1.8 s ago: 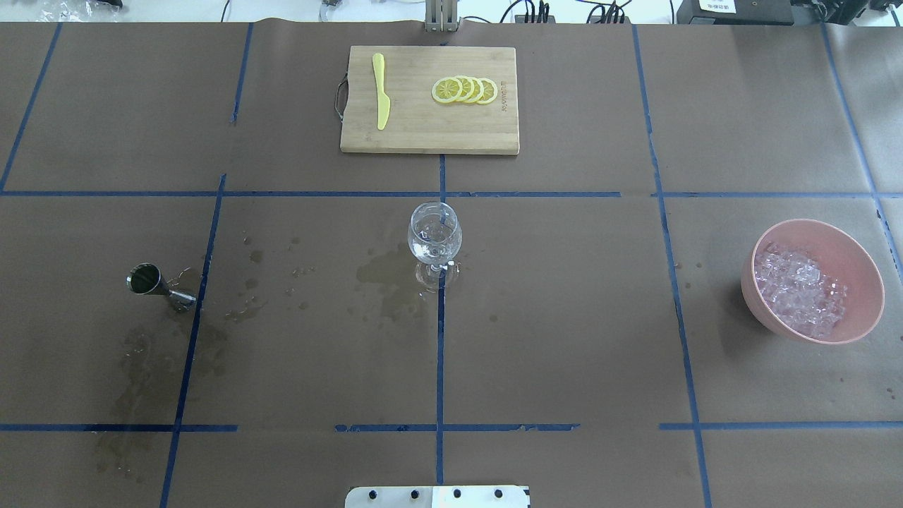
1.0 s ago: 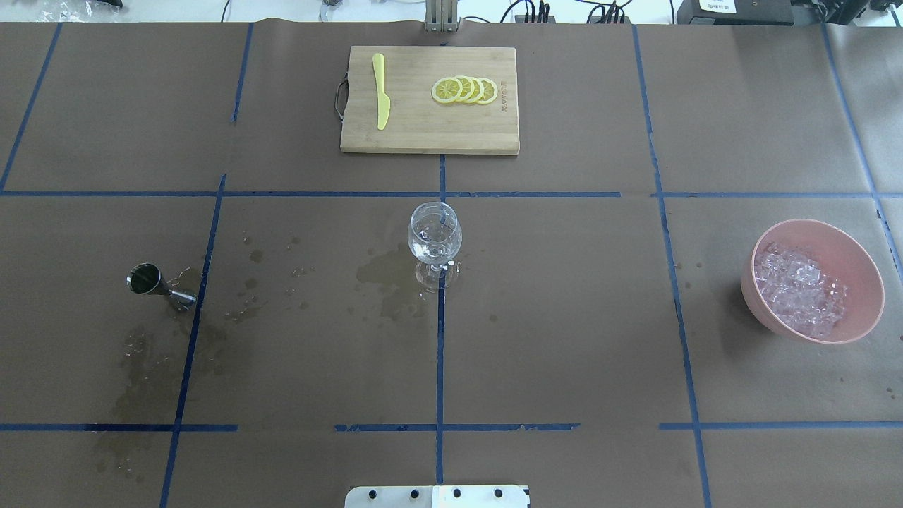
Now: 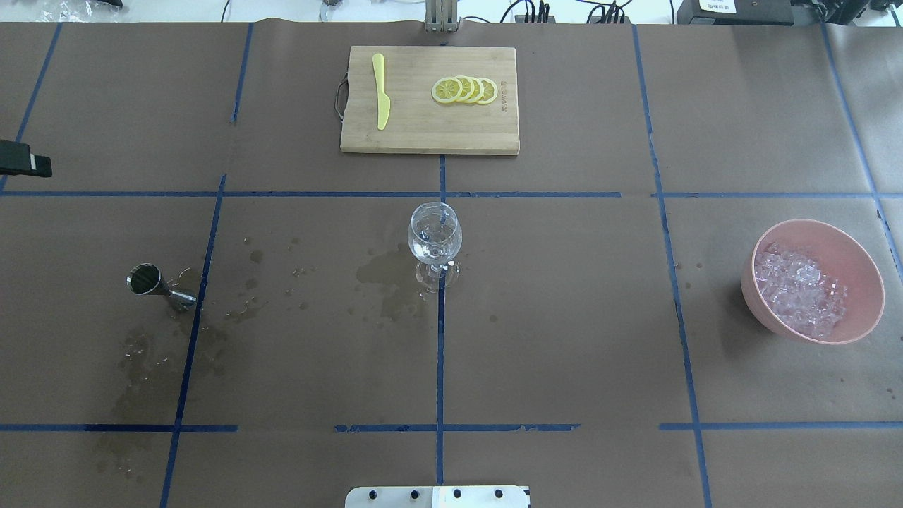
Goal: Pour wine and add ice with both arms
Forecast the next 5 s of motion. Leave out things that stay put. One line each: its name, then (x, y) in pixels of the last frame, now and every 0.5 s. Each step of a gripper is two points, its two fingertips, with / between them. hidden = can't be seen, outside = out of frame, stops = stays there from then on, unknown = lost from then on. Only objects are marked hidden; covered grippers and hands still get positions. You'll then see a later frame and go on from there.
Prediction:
robot's left gripper: outside/(44, 171) (19, 241)/(83, 232) (80, 300)/(141, 289) (110, 327)/(171, 315) (128, 315)/(185, 302) (142, 307)/(197, 296) (146, 297)/(201, 286) (139, 286)/(187, 275) (144, 283)/(184, 274) (160, 277)/(172, 275) (160, 268)/(173, 264)
robot's right gripper: outside outside outside outside (858, 148)/outside (816, 168)/(879, 184) (803, 174)/(866, 191) (790, 182)/(853, 199) stops

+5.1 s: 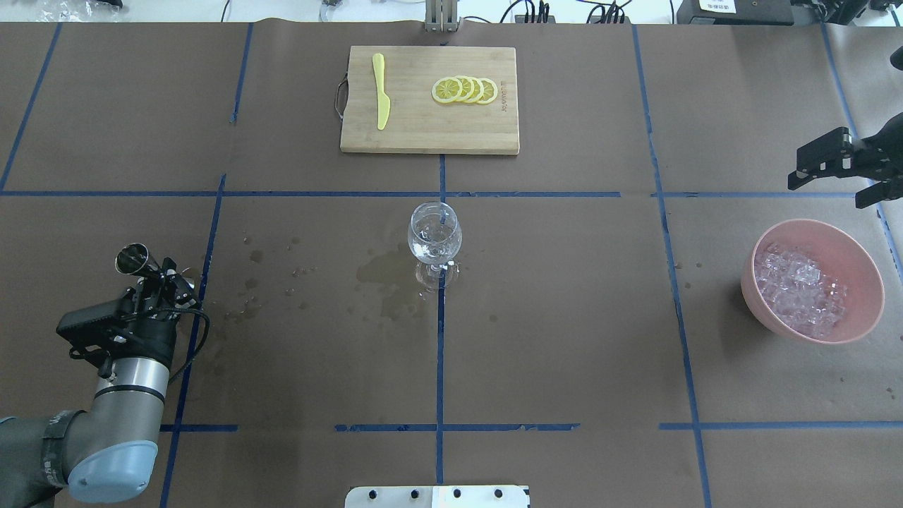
steel jigger: (152, 272) (141, 230) (174, 182) (194, 159) (253, 156) (298, 153) (331, 177) (364, 203) (374, 209) stops
robot's left gripper: (158, 262)/(171, 258) (145, 217)/(158, 214) (178, 168)/(192, 165) (196, 150)/(212, 148) (253, 151)/(269, 150) (298, 151)/(313, 151) (330, 174)/(345, 175) (360, 200)/(375, 202) (368, 198)/(383, 203) stops
robot's right gripper: (791, 184)/(854, 201) (797, 190)/(859, 205) (815, 208)/(875, 221) (821, 241)/(882, 249) (816, 253)/(878, 259) (809, 252)/(867, 257) (808, 255)/(865, 260) stops

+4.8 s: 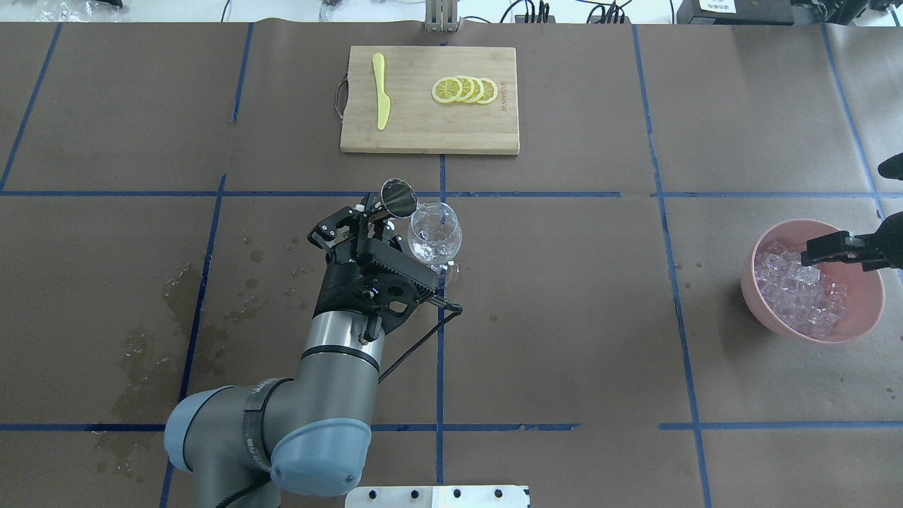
steel jigger: (378, 210) (376, 210) (374, 210) (373, 210) (372, 210) (372, 210) (372, 209) (372, 208) (357, 203) (338, 197) (300, 197)
robot's left gripper: (370, 193)/(383, 200) (367, 189)/(379, 198) (364, 186)/(375, 195) (365, 185)/(373, 195) (366, 185)/(373, 195) (367, 182)/(372, 193) (369, 183)/(373, 194) (369, 183)/(373, 193) (366, 176)/(371, 187) (338, 168)/(344, 179) (293, 172)/(301, 183)
robot's right gripper: (804, 259)/(861, 264) (805, 260)/(862, 264) (804, 259)/(861, 264) (803, 259)/(860, 263) (802, 259)/(858, 264) (801, 259)/(857, 264) (799, 258)/(855, 264) (797, 258)/(852, 264) (795, 258)/(851, 264) (785, 266)/(839, 272) (787, 270)/(842, 276)

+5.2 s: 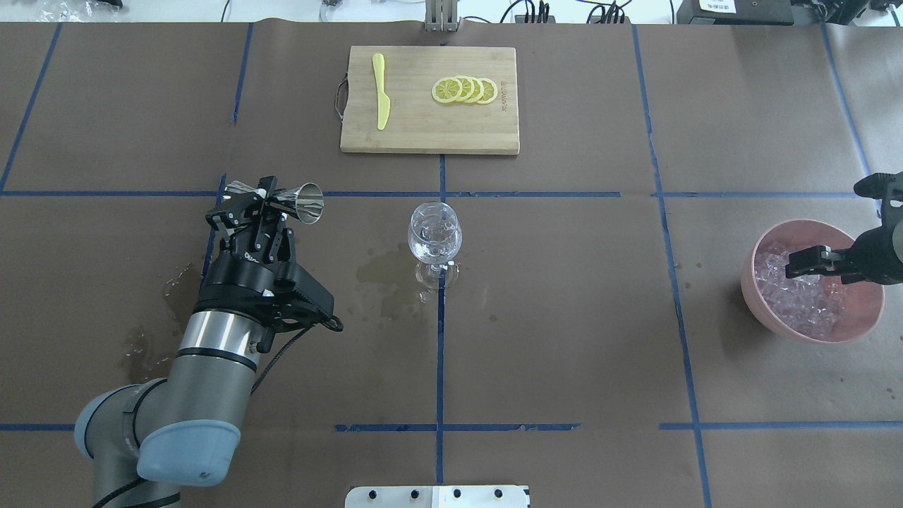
steel jigger: (277, 199) (223, 206) (185, 212) (168, 218) (159, 226) (156, 233) (150, 242) (152, 252) (155, 260) (158, 265) (161, 268)
clear ice cube: (806, 275) (806, 275) (806, 275) (806, 272) (809, 257) (812, 242) (808, 230) (798, 222) (790, 214) (773, 200) (744, 181)
robot's left gripper: (268, 175)/(278, 185) (209, 183)/(221, 192) (172, 188)/(186, 197) (157, 193)/(171, 202) (164, 204)/(179, 212) (169, 219)/(184, 224) (157, 227)/(171, 230) (160, 240)/(174, 242) (166, 252)/(179, 253) (169, 255)/(181, 256) (172, 258)/(184, 259)
robot's right gripper: (788, 271)/(841, 277) (790, 271)/(825, 275) (793, 271)/(815, 274) (795, 268)/(811, 270) (799, 251)/(815, 253) (804, 234)/(820, 236) (798, 222)/(813, 225) (785, 213)/(800, 215) (779, 206)/(793, 209) (763, 191)/(778, 195) (730, 172)/(744, 176)

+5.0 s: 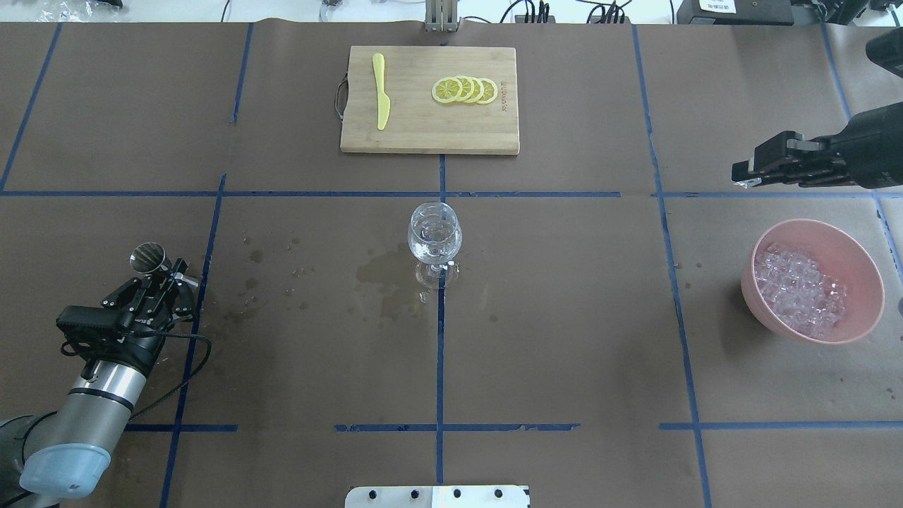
clear ice cube: (746, 182) (715, 177) (688, 184) (679, 185) (669, 188) (651, 190) (612, 199) (557, 207) (478, 214) (429, 216) (428, 217)
robot's left gripper: (171, 258)/(184, 259) (173, 260)/(185, 261) (176, 262)/(189, 263) (174, 264)/(195, 267) (163, 272)/(213, 279) (159, 284)/(209, 293) (142, 302)/(192, 314) (141, 334)/(191, 346) (119, 336)/(171, 346) (102, 337)/(155, 346) (95, 336)/(148, 344)
robot's right gripper: (733, 173)/(747, 178) (701, 169)/(715, 173) (674, 174)/(688, 179) (664, 176)/(678, 181) (658, 179)/(672, 184) (640, 180)/(654, 184) (609, 189)/(623, 193) (545, 191)/(561, 194) (461, 211)/(479, 214) (418, 210)/(436, 212) (418, 209)/(436, 212)

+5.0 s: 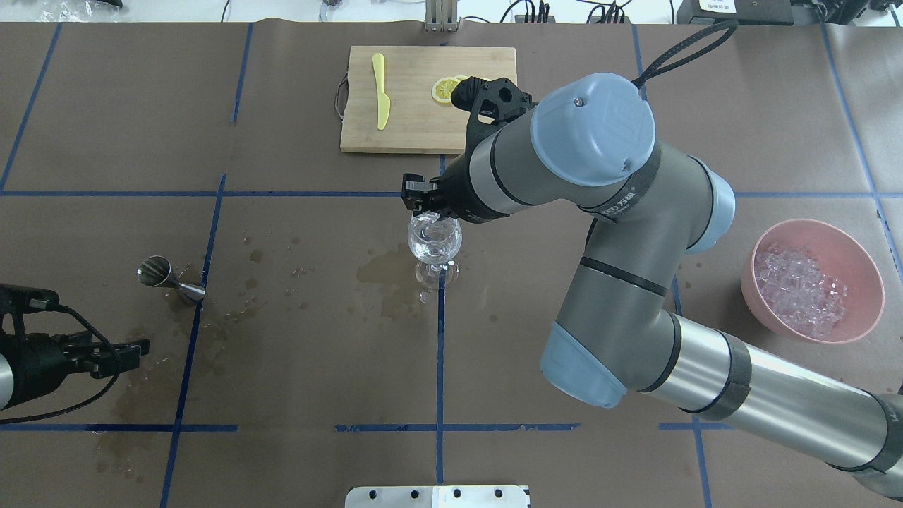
clear ice cube: (427, 216) (433, 231) (434, 237) stops
robot's left gripper: (95, 336)/(148, 344) (91, 332)/(144, 340) (78, 322)/(131, 330) (16, 272)/(72, 289) outside/(4, 221) outside outside outside outside outside outside
robot's right gripper: (418, 209)/(436, 212) (415, 209)/(449, 215) (414, 209)/(477, 219) (473, 183)/(534, 190) (576, 151)/(636, 144) (701, 148)/(756, 132) (829, 153)/(881, 138) outside outside stops

